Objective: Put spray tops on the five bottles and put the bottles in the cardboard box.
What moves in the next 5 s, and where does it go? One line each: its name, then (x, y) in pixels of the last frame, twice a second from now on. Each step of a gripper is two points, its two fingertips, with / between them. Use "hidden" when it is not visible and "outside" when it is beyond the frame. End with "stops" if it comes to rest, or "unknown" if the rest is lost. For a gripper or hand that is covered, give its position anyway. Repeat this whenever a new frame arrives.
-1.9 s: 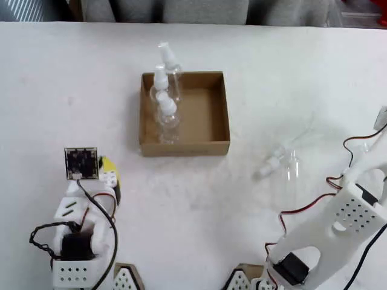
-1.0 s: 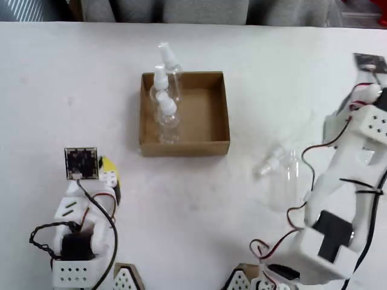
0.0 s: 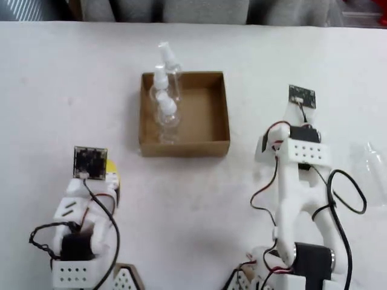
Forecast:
white spray top with tube: hidden hidden (244, 126) (238, 120) (235, 117) stops
left gripper: (101, 158)/(105, 158) (101, 158)/(105, 158) (101, 158)/(105, 158) (101, 158)/(105, 158) (100, 158)/(105, 158) (97, 160)/(101, 160) (92, 163)/(96, 163) (96, 164)/(101, 164) (101, 165)/(105, 165) (107, 167)/(111, 168) (120, 175)/(124, 179)
right gripper: (264, 157)/(280, 159) (260, 159)/(276, 162) (262, 160)/(272, 164) (272, 161)/(283, 164) (264, 175)/(275, 175) (219, 203)/(225, 195) (216, 227)/(217, 216) (248, 219)/(252, 213) (280, 211)/(287, 211) (309, 208)/(318, 213) (328, 224)/(336, 233)

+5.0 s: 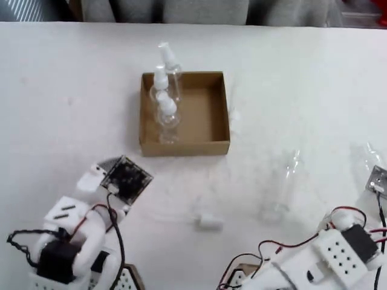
left gripper: (120, 175)/(124, 179) (161, 197)/(162, 205) (186, 207)/(186, 225) (194, 209)/(194, 229) (198, 210)/(198, 229) (203, 211)/(202, 231) (205, 214)/(205, 232) (205, 215)/(205, 229) (190, 209)/(192, 220) (153, 192)/(159, 201) (143, 187)/(150, 195)
right gripper: (328, 224)/(336, 233) (325, 230)/(331, 239) (324, 231)/(330, 240) (324, 231)/(330, 240) (324, 231)/(330, 240) (324, 231)/(330, 240) (324, 231)/(330, 240) (324, 231)/(330, 240) (333, 221)/(340, 230) (354, 194)/(365, 203) (358, 179)/(373, 188)

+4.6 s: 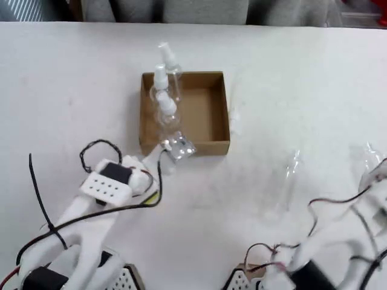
left gripper: (145, 189)/(152, 198) (142, 186)/(150, 195) (140, 184)/(147, 192) stops
right gripper: (358, 189)/(369, 198) (358, 176)/(374, 186) (358, 163)/(379, 174) (354, 162)/(380, 173) (354, 166)/(380, 175) (355, 169)/(382, 177) (357, 170)/(383, 177) (359, 170)/(383, 177) (353, 171)/(380, 176) (354, 170)/(380, 176) (361, 165)/(382, 177)

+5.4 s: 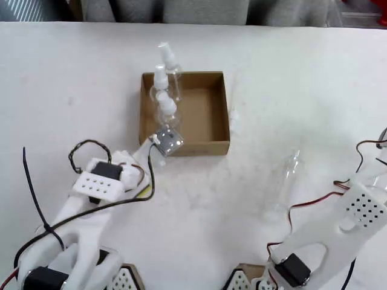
clear plastic bottle: (374, 175) (365, 169) hidden (317, 164) hidden hidden (310, 82) (259, 103) (214, 135) (196, 155) (193, 157)
left gripper: (139, 184)/(147, 192) (138, 182)/(146, 191) (138, 182)/(146, 191) (138, 182)/(146, 191) (138, 182)/(146, 191) (138, 182)/(146, 191) (138, 182)/(146, 191) (138, 182)/(146, 191) (138, 182)/(146, 191) (138, 169)/(148, 178) (134, 86)/(149, 98)
right gripper: (367, 166)/(386, 180) (353, 157)/(374, 172) (337, 153)/(360, 167) (308, 158)/(333, 166) (289, 152)/(317, 155) (288, 110)/(319, 112) (295, 72)/(323, 74) (243, 89)/(270, 85) (194, 124)/(220, 115) (177, 148)/(201, 136) (175, 150)/(198, 139)

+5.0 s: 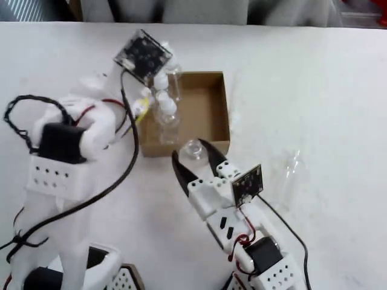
white spray top with tube: hidden hidden hidden (163, 58) (164, 69) (166, 79) (170, 89) (176, 104) (181, 119) (183, 136) (184, 142)
clear plastic bottle: (193, 157) (191, 160) (189, 162) (187, 164) stops
left gripper: (134, 86)/(149, 98) (142, 73)/(161, 80) (150, 59)/(173, 61) (155, 55)/(180, 54) (156, 65)/(182, 65) (157, 75)/(183, 75) (161, 88)/(186, 86) (168, 105)/(190, 103) (174, 120)/(196, 119) (175, 135)/(198, 137) (176, 141)/(199, 144)
right gripper: (175, 150)/(198, 139) (172, 154)/(196, 142) (170, 157)/(193, 144) (168, 159)/(192, 146) (168, 159)/(192, 146) (168, 159)/(192, 146) (168, 159)/(192, 146) (168, 159)/(192, 146) stops

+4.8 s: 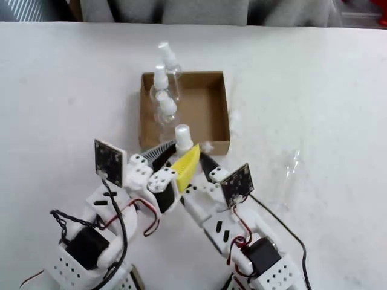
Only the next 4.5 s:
white spray top with tube: (184, 142) (183, 143) (189, 147) (193, 149) (193, 148) (193, 148) (194, 146) (203, 137) (217, 122) (232, 107)
clear plastic bottle: (188, 166) (189, 166) (191, 165) (193, 164) (193, 164) (193, 164) (194, 163) (201, 152) (214, 134) (226, 116)
left gripper: (176, 141)/(199, 144) (175, 142)/(199, 145) (181, 143)/(204, 149) (185, 143)/(211, 154) (179, 141)/(214, 161) (166, 137)/(205, 162) (139, 120)/(155, 128) (119, 120)/(124, 122) (103, 132)/(107, 133) (87, 144)/(90, 145)
right gripper: (169, 161)/(193, 149) (170, 161)/(195, 149) (173, 159)/(199, 148) (175, 158)/(201, 147) (175, 158)/(201, 147) (174, 157)/(201, 146) (176, 156)/(202, 145) (183, 143)/(210, 133) (195, 122)/(223, 112) (206, 101)/(236, 92)

